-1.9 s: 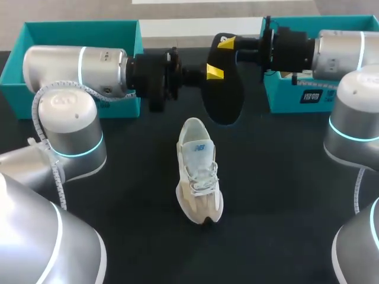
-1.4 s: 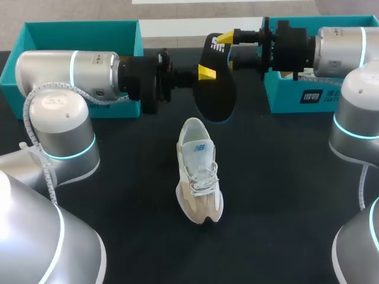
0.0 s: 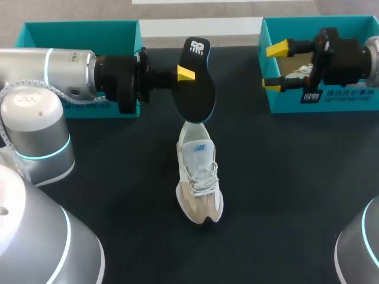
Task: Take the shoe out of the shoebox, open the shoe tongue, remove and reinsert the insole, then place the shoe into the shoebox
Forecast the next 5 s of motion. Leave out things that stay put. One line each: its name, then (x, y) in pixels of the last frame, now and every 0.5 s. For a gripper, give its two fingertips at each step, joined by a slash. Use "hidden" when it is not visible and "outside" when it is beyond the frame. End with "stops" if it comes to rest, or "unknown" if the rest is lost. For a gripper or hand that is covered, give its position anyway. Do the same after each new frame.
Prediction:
black and blue insole: (195, 82) (196, 82) (197, 82) (197, 79) (198, 76) (199, 78) (200, 81) (202, 87) (204, 99) (205, 102) (205, 102)
robot's left gripper: (194, 80)/(194, 82) (194, 80)/(194, 82) (197, 81)/(196, 84) (196, 80)/(196, 83) (196, 78)/(196, 81) (199, 84)/(199, 86) (199, 83)/(199, 84) (200, 84)/(200, 84) (205, 92)/(204, 91) stops
robot's right gripper: (265, 58)/(262, 85) (278, 57)/(273, 84) (278, 57)/(273, 84) (278, 57)/(273, 84) (278, 57)/(273, 84) (278, 57)/(273, 84) (279, 57)/(273, 84) (278, 57)/(273, 84) (278, 57)/(273, 84) (261, 63)/(267, 84) (242, 69)/(264, 83)

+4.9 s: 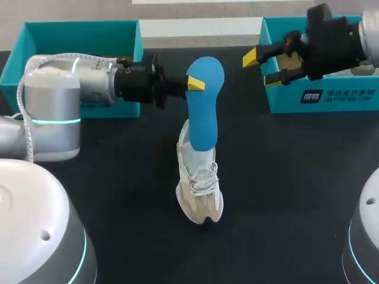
robot's right gripper: (244, 67)/(263, 83) (235, 73)/(263, 84) (209, 76)/(246, 82) (194, 79)/(234, 81) (183, 82)/(222, 82) (182, 81)/(222, 81) (183, 81)/(222, 81) (186, 81)/(223, 83) (206, 73)/(241, 82) (224, 71)/(252, 86) (236, 74)/(255, 93)

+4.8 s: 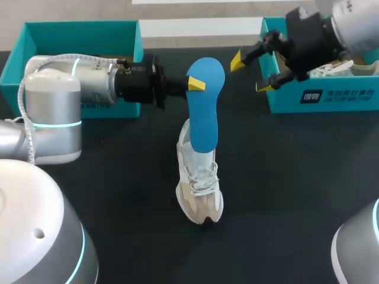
black and blue insole: (205, 103) (205, 103) (205, 103) (205, 103) (205, 103) (203, 104) (196, 87) (189, 69) (184, 61) (179, 60) (181, 65)
robot's left gripper: (204, 91)/(204, 89) (204, 91)/(204, 89) (204, 91)/(204, 89) (204, 91)/(204, 89) (204, 91)/(204, 89) (204, 94)/(204, 93) (196, 83)/(195, 82) (189, 74)/(189, 75) (182, 66)/(182, 67) (180, 70)/(180, 72) (182, 71)/(182, 74)
robot's right gripper: (231, 71)/(255, 88) (240, 75)/(252, 97) (247, 79)/(250, 102) (249, 73)/(249, 97) stops

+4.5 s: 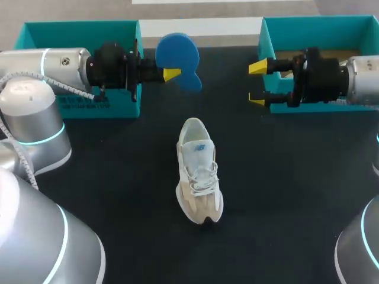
black and blue insole: (179, 60) (181, 65) (183, 71) (184, 76) (184, 78) (194, 77) (206, 76) (215, 77) (224, 78) stops
robot's left gripper: (180, 70)/(180, 72) (182, 71)/(182, 74) (181, 72)/(181, 75) (183, 76)/(183, 78) (183, 78)/(183, 80) (192, 74)/(192, 76) (205, 79)/(205, 80) (215, 79)/(215, 81) (223, 79)/(223, 81) (227, 80)/(227, 81) (226, 80)/(226, 82)
robot's right gripper: (248, 74)/(249, 98) (248, 74)/(249, 98) (248, 74)/(249, 98) (249, 74)/(249, 98) (249, 74)/(249, 98) (241, 79)/(241, 103) (232, 80)/(232, 103) (227, 83)/(228, 99) (224, 88)/(224, 98) (223, 88)/(223, 96) (222, 89)/(222, 95)

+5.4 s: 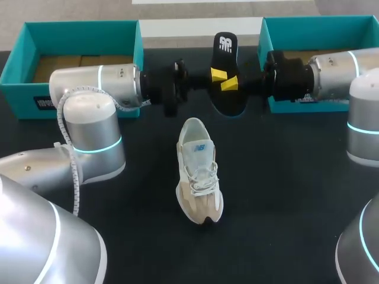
black and blue insole: (227, 78) (227, 80) (233, 63) (235, 53) (233, 54) (226, 58) (218, 62) (210, 70) (196, 82) (190, 86) (191, 86)
robot's left gripper: (226, 79)/(226, 81) (220, 71)/(219, 85) (190, 58)/(190, 91) (166, 75)/(165, 110) (163, 74)/(162, 110) (156, 100)/(155, 132) (163, 124)/(161, 155) (168, 136)/(166, 166) (173, 137)/(172, 165) (174, 134)/(173, 162) (174, 131)/(173, 159)
robot's right gripper: (221, 91)/(221, 92) (221, 91)/(221, 92) (226, 80)/(226, 81) (225, 75)/(225, 75) (226, 75)/(226, 76) (220, 85)/(220, 85) (211, 91)/(211, 91) (207, 97)/(207, 97) (190, 108)/(191, 108) (187, 110)/(187, 110) (187, 110)/(187, 110)

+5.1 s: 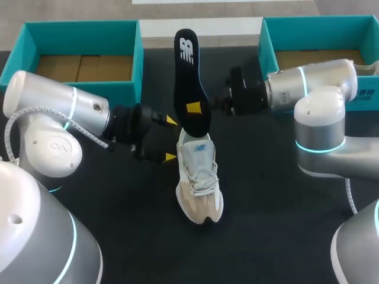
black and blue insole: (191, 86) (191, 96) (192, 106) (193, 116) (194, 123) (195, 122) (195, 125) (196, 131) (195, 137) (196, 146) (196, 146)
robot's right gripper: (187, 111)/(187, 110) (189, 118)/(189, 118) (189, 129)/(189, 129) (189, 139)/(189, 139) (191, 146)/(191, 146) (189, 138)/(190, 133) (191, 137)/(191, 136) (193, 148)/(193, 147) (192, 135)/(192, 133) (193, 147)/(193, 147) (191, 140)/(192, 137)

